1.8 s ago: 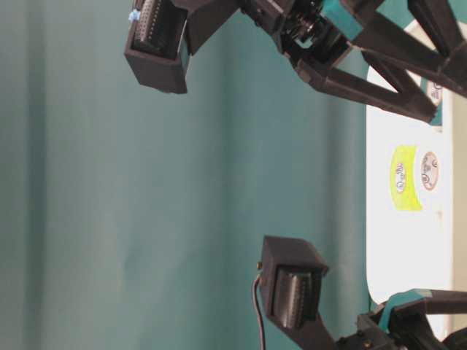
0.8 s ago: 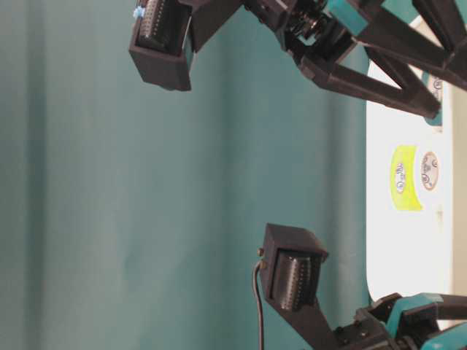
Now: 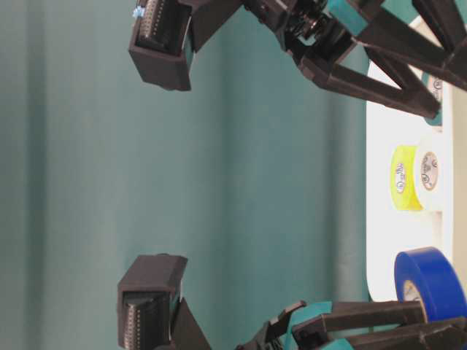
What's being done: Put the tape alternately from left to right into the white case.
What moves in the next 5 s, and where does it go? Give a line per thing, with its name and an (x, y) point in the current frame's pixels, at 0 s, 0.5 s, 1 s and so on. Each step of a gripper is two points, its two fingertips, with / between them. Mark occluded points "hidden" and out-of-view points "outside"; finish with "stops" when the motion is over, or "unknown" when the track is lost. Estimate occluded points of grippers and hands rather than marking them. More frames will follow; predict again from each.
blue tape roll: (431, 299) (399, 290) (401, 279) (402, 269) (420, 267) (432, 267) (433, 265) stops
left gripper: (436, 309)/(466, 328) (400, 289)/(428, 296) (401, 276)/(426, 277) (402, 263)/(425, 263) (417, 260)/(434, 261) (423, 271)/(442, 279) (417, 289)/(446, 306) (411, 306)/(450, 333) (429, 330)/(459, 344) (447, 349)/(466, 349) (449, 349)/(466, 349)
right gripper: (439, 112)/(466, 88) (439, 112)/(466, 88) (437, 114)/(466, 90) (436, 114)/(466, 90) (436, 114)/(466, 90) (436, 114)/(466, 90) (436, 114)/(466, 90) (436, 114)/(466, 90) (436, 114)/(466, 90) (436, 114)/(466, 90) (443, 105)/(466, 79)

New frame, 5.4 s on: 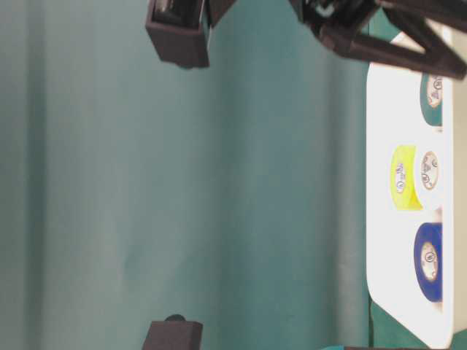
black tape roll: hidden hidden hidden hidden hidden hidden (460, 13) (402, 73) (387, 98) (384, 108) (396, 107)
right gripper: (466, 73)/(466, 38) outside outside outside outside outside (450, 19)/(463, 5) (371, 84)/(388, 78) (367, 102)/(380, 101) (370, 109)/(380, 108) (378, 110)/(388, 109)

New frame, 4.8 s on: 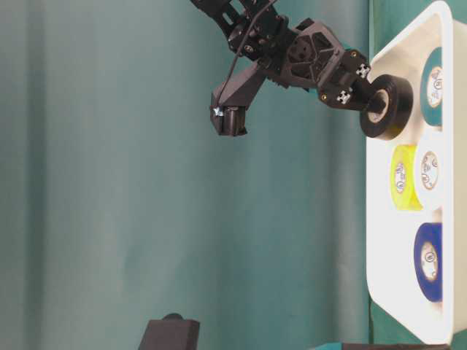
black tape roll: (386, 107) (409, 106) stops
right gripper: (374, 108)/(384, 107) (384, 113)/(393, 111) (373, 116)/(394, 112) (389, 111)/(433, 101) (419, 104)/(463, 82) (439, 90)/(466, 63) stops

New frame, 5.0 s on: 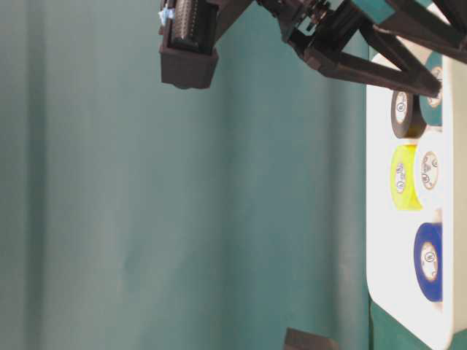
red tape roll: hidden hidden hidden hidden (396, 320) (374, 269) (374, 253) (386, 255) (409, 251) stops
left gripper: outside outside outside outside (376, 318)/(393, 326) (363, 270)/(373, 273) (366, 254)/(374, 254) (369, 257)/(378, 258) (362, 264)/(371, 266) (363, 283)/(376, 287) (383, 319)/(411, 333)

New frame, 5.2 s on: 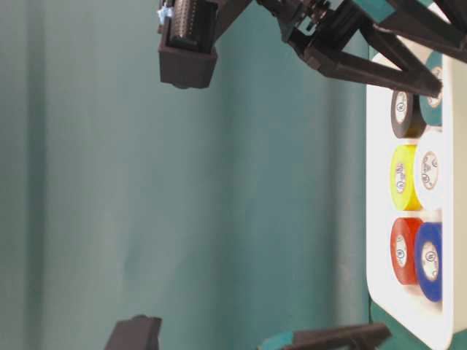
left gripper: (390, 332)/(423, 349) (398, 344)/(434, 349) outside outside outside outside outside outside outside outside outside
right gripper: (440, 90)/(466, 63) (440, 90)/(466, 63) (412, 84)/(444, 54) (384, 77)/(420, 46) (357, 70)/(397, 38) outside outside outside outside outside outside

